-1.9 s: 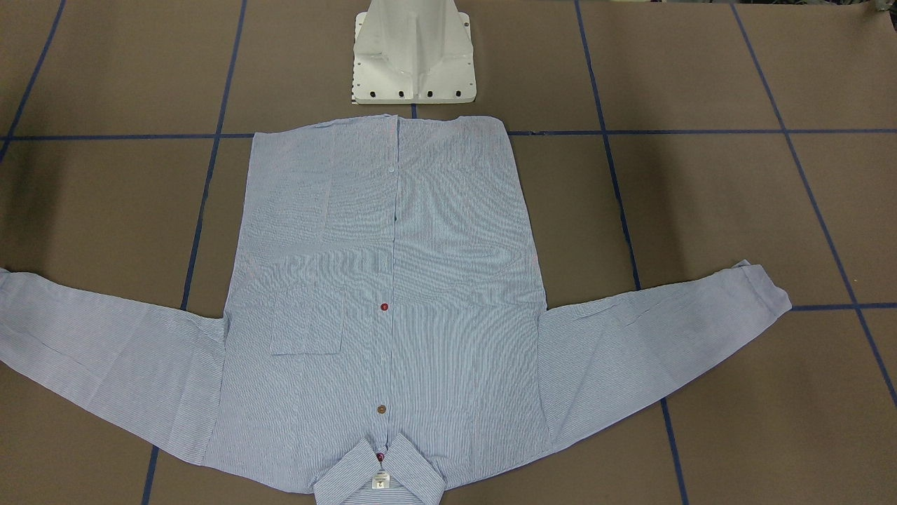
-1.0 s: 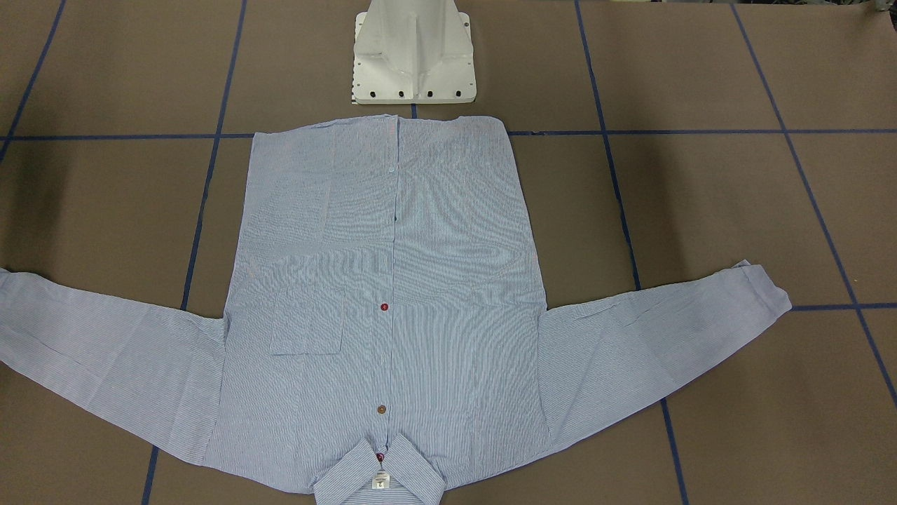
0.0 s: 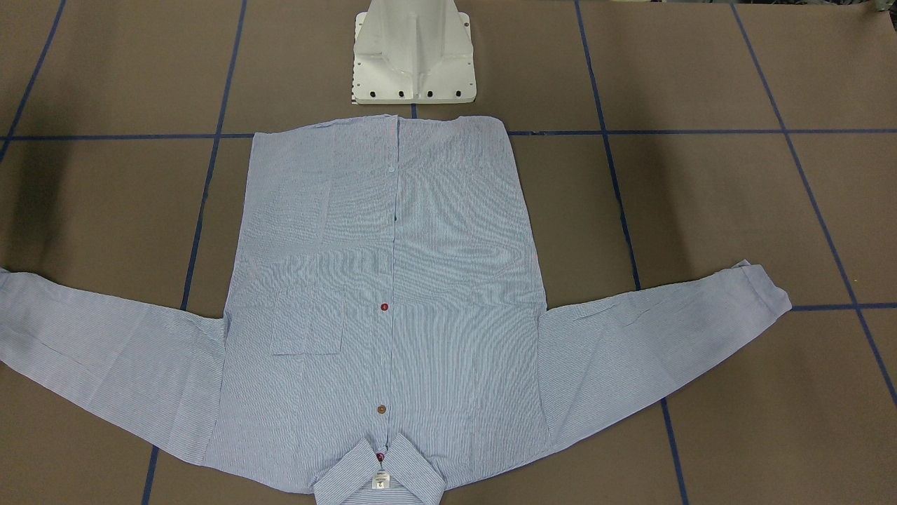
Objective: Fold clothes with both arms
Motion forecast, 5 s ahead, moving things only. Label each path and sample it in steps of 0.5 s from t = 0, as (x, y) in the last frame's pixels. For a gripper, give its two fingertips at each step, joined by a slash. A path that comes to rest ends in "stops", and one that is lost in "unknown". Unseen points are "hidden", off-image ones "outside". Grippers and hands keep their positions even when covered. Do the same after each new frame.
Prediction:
robot's right gripper: outside outside (6, 274)/outside (9, 278)/outside (12, 282)/outside (13, 284)/outside (17, 285)/(17, 285) (44, 303)/(44, 303) (26, 288)/(13, 283) (16, 283)/outside (9, 289)/outside

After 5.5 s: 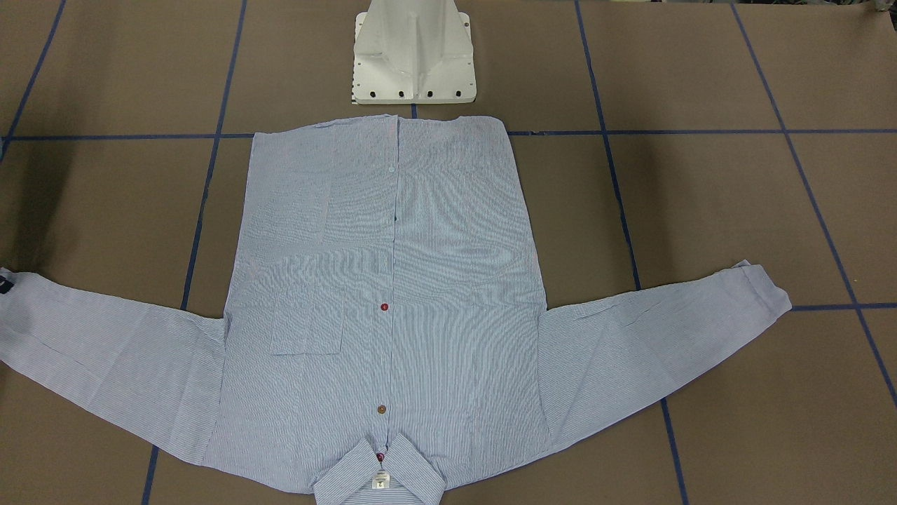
light blue striped shirt: (383, 324) (383, 324) (383, 324) (383, 324) (385, 325) (396, 324) (410, 322) (425, 320) stops
robot's left gripper: outside outside outside outside outside outside outside outside outside outside/(892, 208) (876, 267)/(832, 265)
robot's right gripper: (8, 289)/outside (1, 284)/(1, 284) outside outside (14, 313)/(14, 313) (132, 342)/(132, 342) (294, 355)/(294, 355) (418, 356)/(417, 356) (463, 342)/(462, 341) (507, 328)/(461, 316) (408, 344)/(360, 325)

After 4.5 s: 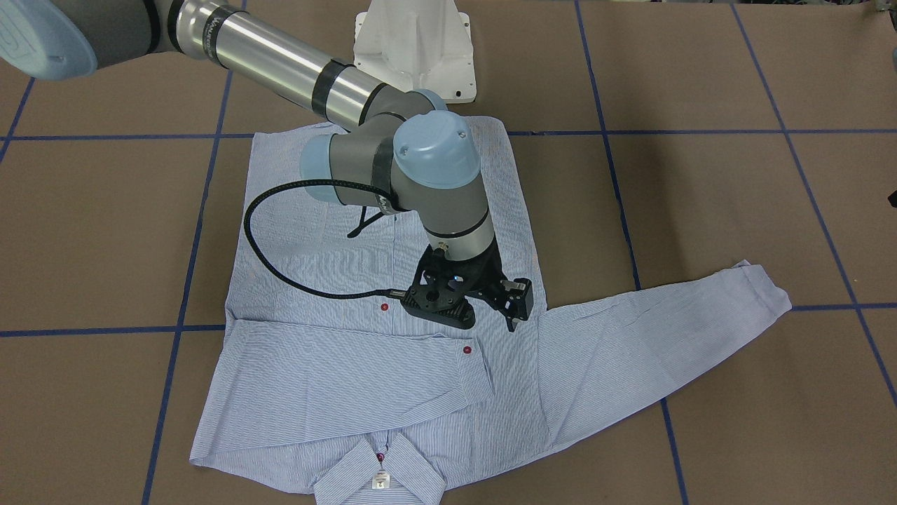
light blue striped shirt: (429, 320) (429, 320) (429, 320) (429, 320) (429, 320) (425, 320) (420, 320) (415, 320) (397, 317) (390, 315) (383, 313)
robot's left gripper: outside/(895, 205) (881, 266)/(836, 263) (805, 268)/(768, 270) (781, 268)/(751, 269) (770, 269)/(753, 270) (763, 271)/(754, 272) (740, 273)/(740, 273) (607, 274)/(607, 274) (427, 270)/(427, 270) (335, 262)/(335, 262) (329, 269)/(329, 269)
robot's right gripper: (508, 329)/(463, 317) (416, 342)/(367, 323) (319, 350)/(275, 329) (299, 346)/(256, 326) (296, 344)/(253, 323) (288, 340)/(246, 319) (273, 339)/(232, 319) (219, 301)/(179, 285) (155, 282)/(116, 267) (142, 281)/(104, 267) (142, 283)/(103, 268)

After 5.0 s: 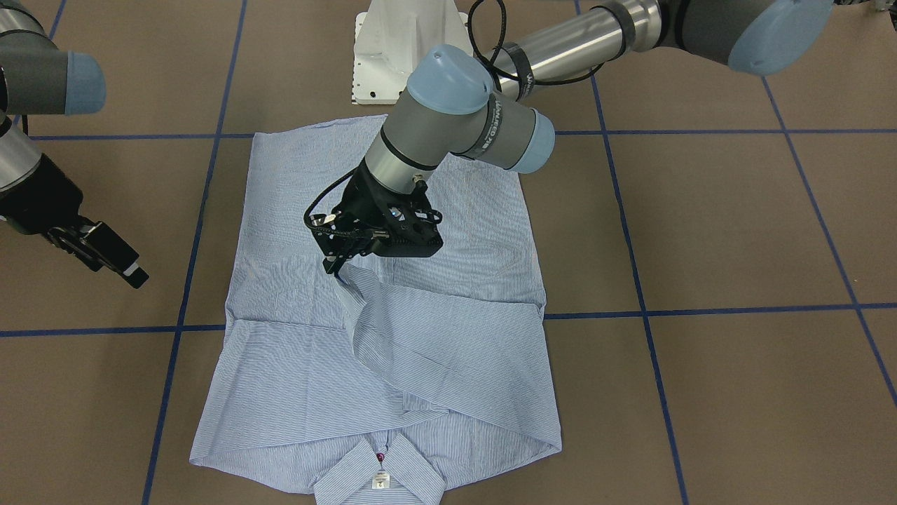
robot's left gripper: (328, 270)/(328, 270) (311, 267)/(296, 267) (363, 248)/(313, 243) (486, 222)/(446, 211) (516, 209)/(476, 198) (513, 205)/(473, 195) (512, 205)/(472, 195) (514, 198)/(476, 191) (530, 152)/(496, 149) (505, 124)/(473, 124) (485, 127)/(457, 127)
robot's right gripper: (142, 283)/(103, 268) (128, 279)/(89, 264) (159, 257)/(120, 244) (241, 181)/(208, 165) (280, 135)/(253, 120) (276, 143)/(252, 129) (270, 145)/(253, 134) (262, 141)/(260, 140) (240, 143)/(239, 142) (231, 144)/(231, 144) (232, 145)/(231, 145)

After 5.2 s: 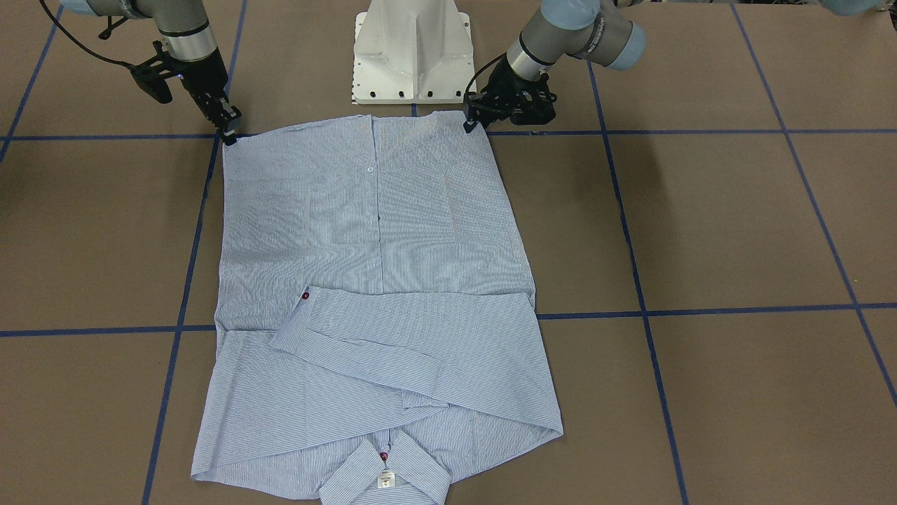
light blue striped shirt: (374, 311) (375, 310) (375, 309) (377, 326) (379, 351) (380, 369) stops
robot's left gripper: (480, 130)/(463, 130) (479, 112)/(478, 112) (482, 126)/(482, 126) (509, 188)/(509, 188) (535, 266)/(535, 266) (537, 354)/(537, 355) (549, 405)/(549, 405) (597, 423)/(573, 433) (652, 416)/(606, 433) (659, 399)/(612, 414) (659, 398)/(612, 413)
robot's right gripper: (231, 145)/(231, 145) (237, 132)/(237, 132) (212, 134)/(211, 134) (204, 184)/(204, 184) (201, 281)/(201, 280) (187, 363)/(187, 362) (188, 415)/(188, 414) (201, 439)/(194, 431) (223, 424)/(203, 401) (228, 325)/(205, 305) (230, 306)/(209, 288)

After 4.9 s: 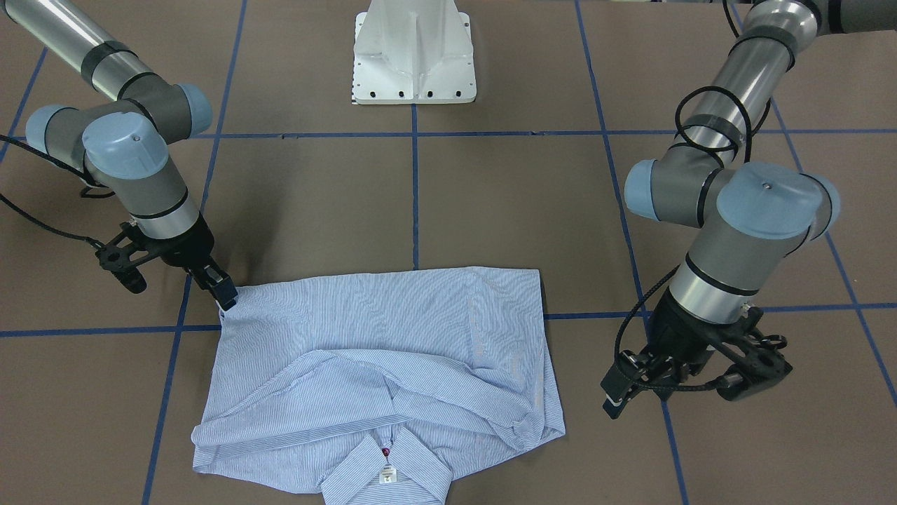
light blue striped shirt: (381, 376) (381, 376) (370, 359) (329, 290) (305, 178) stops
robot's left gripper: (659, 398)/(612, 413) (661, 398)/(614, 413) (661, 393)/(615, 408) (626, 348)/(581, 357) (555, 258)/(518, 262) (496, 204)/(464, 210) (471, 191)/(445, 197) (460, 197)/(438, 203) (454, 201)/(438, 206) (450, 206)/(435, 211) (446, 214)/(445, 214)
robot's right gripper: (229, 307)/(208, 288) (233, 306)/(222, 294) (229, 286)/(228, 286) (235, 150)/(234, 149) (266, 27)/(265, 26) (288, 56)/(267, 31) (252, 178)/(213, 148) (217, 219)/(174, 191) stops

